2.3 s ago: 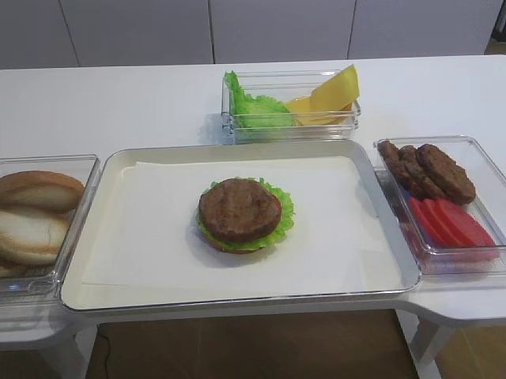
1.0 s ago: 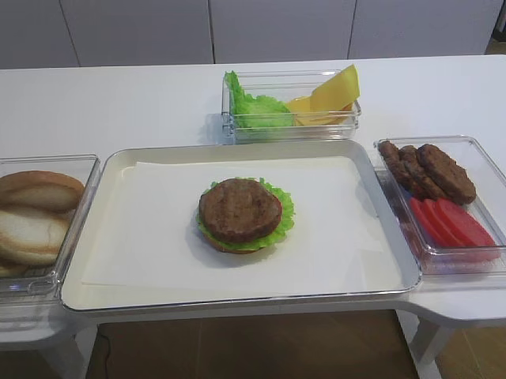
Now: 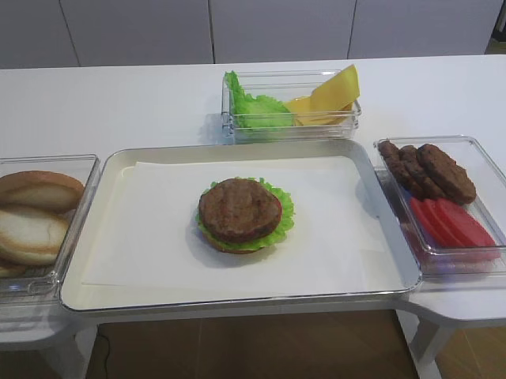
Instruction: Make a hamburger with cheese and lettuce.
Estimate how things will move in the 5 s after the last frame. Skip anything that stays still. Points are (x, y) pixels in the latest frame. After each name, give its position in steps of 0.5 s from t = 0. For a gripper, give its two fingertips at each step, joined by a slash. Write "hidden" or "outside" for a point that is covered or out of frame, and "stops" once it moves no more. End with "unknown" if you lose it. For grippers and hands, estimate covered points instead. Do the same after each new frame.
yellow cheese slice: (335, 94) (335, 94) (335, 94) (335, 95) (335, 93) (336, 91) (343, 77) (350, 41) (315, 62) (275, 103) (248, 156)
robot's right gripper: outside (404, 29)/(424, 38) (358, 49)/(374, 57) (347, 74)/(359, 80) (350, 76)/(352, 77) (349, 76)/(349, 76) (350, 54)/(350, 55) (355, 7)/(355, 7) outside (260, 74)/(260, 74) (223, 134)/(223, 134)

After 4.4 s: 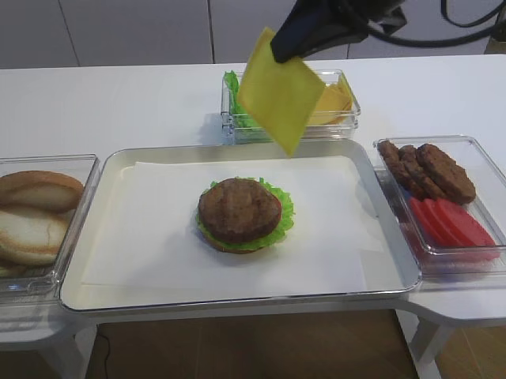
yellow cheese slice: (280, 92) (253, 146) (227, 199) (230, 197) (234, 195) (237, 193) (237, 196) (237, 200) stops
robot's right gripper: (278, 53)/(278, 53) (223, 126)/(223, 127) (219, 164)/(219, 164) (221, 167)/(221, 167) (236, 161)/(236, 161) (236, 157)/(236, 157) (242, 163)/(242, 163) (244, 169)/(244, 169) (246, 173)/(246, 173) (243, 176)/(243, 176) (236, 176)/(257, 173)

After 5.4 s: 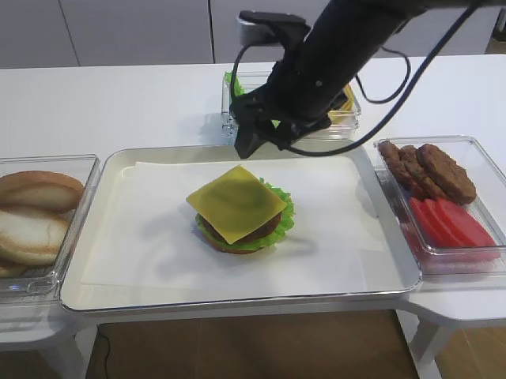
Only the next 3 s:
robot's right gripper: (244, 150)/(275, 143) (319, 135)/(352, 127) (471, 74)/outside outside outside stops

